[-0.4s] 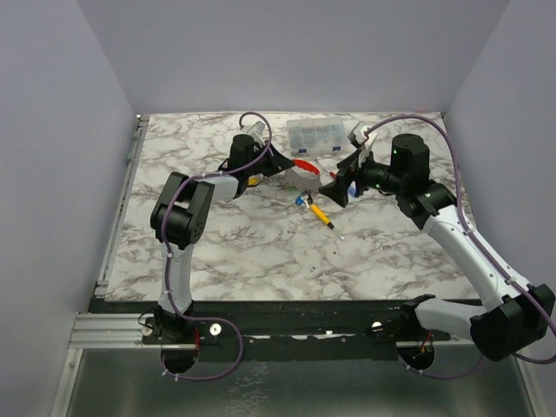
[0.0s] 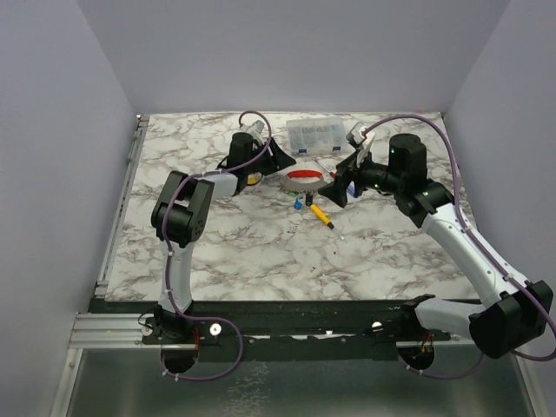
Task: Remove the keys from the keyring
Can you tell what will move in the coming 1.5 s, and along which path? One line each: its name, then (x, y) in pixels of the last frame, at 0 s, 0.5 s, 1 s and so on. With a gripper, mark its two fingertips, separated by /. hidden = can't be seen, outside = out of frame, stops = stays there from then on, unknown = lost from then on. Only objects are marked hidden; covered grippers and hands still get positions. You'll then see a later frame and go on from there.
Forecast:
robot's left gripper: (285, 164)/(294, 161) (268, 158)/(289, 156) (213, 125)/(238, 127) (178, 181)/(203, 180)
robot's right gripper: (319, 189)/(336, 167) (325, 178)/(345, 161) (364, 141)/(387, 133) (374, 187)/(395, 186)

